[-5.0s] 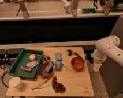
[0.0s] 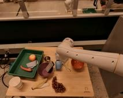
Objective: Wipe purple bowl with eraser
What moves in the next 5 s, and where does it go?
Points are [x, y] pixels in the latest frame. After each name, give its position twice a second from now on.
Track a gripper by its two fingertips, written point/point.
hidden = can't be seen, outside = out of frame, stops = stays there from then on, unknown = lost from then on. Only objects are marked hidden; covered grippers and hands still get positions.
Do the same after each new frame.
robot's right gripper: [66, 67]/[56, 58] [63, 66]/[57, 61] [59, 65]/[58, 64] [59, 66]/[55, 60] [60, 68]/[53, 57] [58, 69]/[51, 58] [56, 69]/[50, 59] [55, 69]/[49, 60] [53, 67]/[50, 63] [52, 66]/[49, 62] [50, 64]/[50, 63]

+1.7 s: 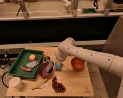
gray and black eraser: [50, 67] [50, 67] [50, 67] [50, 67] [50, 67] [49, 67] [49, 67] [48, 67] [47, 68] [46, 68] [45, 69]
robot's right gripper: [60, 68]/[54, 58] [59, 68]/[53, 57] [57, 69]/[51, 58] [56, 69]/[49, 59] [54, 68]/[49, 61] [53, 68]/[49, 62] [51, 64]/[50, 63] [50, 64]/[50, 63] [50, 63]/[49, 63] stops

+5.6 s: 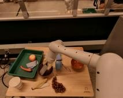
gray and black eraser: [44, 70] [46, 72] [50, 70] [49, 66] [44, 69] [45, 72] [49, 70] [46, 68] [43, 69] [44, 73] [49, 72]
purple bowl: [45, 70] [45, 71] [45, 72] [45, 72] [45, 72] [45, 72] [45, 72] [45, 72] [45, 72] [44, 73] [44, 74]
robot's right gripper: [46, 67]/[45, 66] [46, 69]/[45, 68] [52, 67]/[51, 66] [50, 63]/[50, 63] [45, 65]/[44, 64] [45, 69]/[45, 69] [51, 67]/[50, 67] [49, 63]/[49, 63] [42, 66]/[42, 65] [43, 71]/[43, 70] [50, 69]/[49, 68]

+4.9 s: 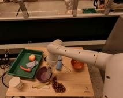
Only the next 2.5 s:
gray and black eraser: [49, 74] [46, 71] [41, 71] [43, 74] [46, 71] [43, 68]
robot's right gripper: [49, 70]/[49, 70] [48, 65]/[47, 65] [42, 67]/[41, 66] [42, 72]/[41, 71] [48, 69]/[47, 68] [44, 64]/[43, 64]

